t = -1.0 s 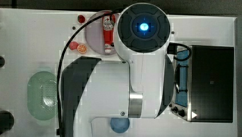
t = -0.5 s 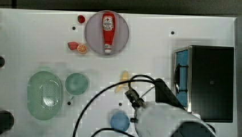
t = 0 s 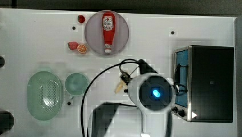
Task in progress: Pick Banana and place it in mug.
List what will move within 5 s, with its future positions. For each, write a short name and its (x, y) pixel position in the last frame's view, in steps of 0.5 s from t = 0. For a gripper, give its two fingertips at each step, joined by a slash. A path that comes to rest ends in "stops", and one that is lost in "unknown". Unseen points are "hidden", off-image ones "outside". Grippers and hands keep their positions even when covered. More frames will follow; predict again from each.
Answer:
peeled yellow banana: (124, 82) hidden (124, 82) (124, 82) hidden (128, 82) hidden hidden (68, 86) hidden (80, 83)
gripper: (145, 96)/(128, 81) (133, 94)/(117, 89) (134, 83)/(118, 81) (132, 88)/(123, 86) (129, 84)/(123, 84) (134, 85)/(128, 84) (134, 77)/(124, 75) (105, 92)/(95, 90) (71, 96)/(63, 93) (75, 86)/(68, 83) (83, 88)/(72, 81)

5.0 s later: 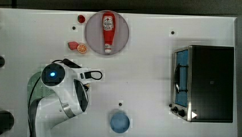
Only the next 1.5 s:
gripper: (83, 88)/(71, 81) (77, 89)/(63, 81) (91, 79)/(75, 65) (124, 87)/(107, 64)

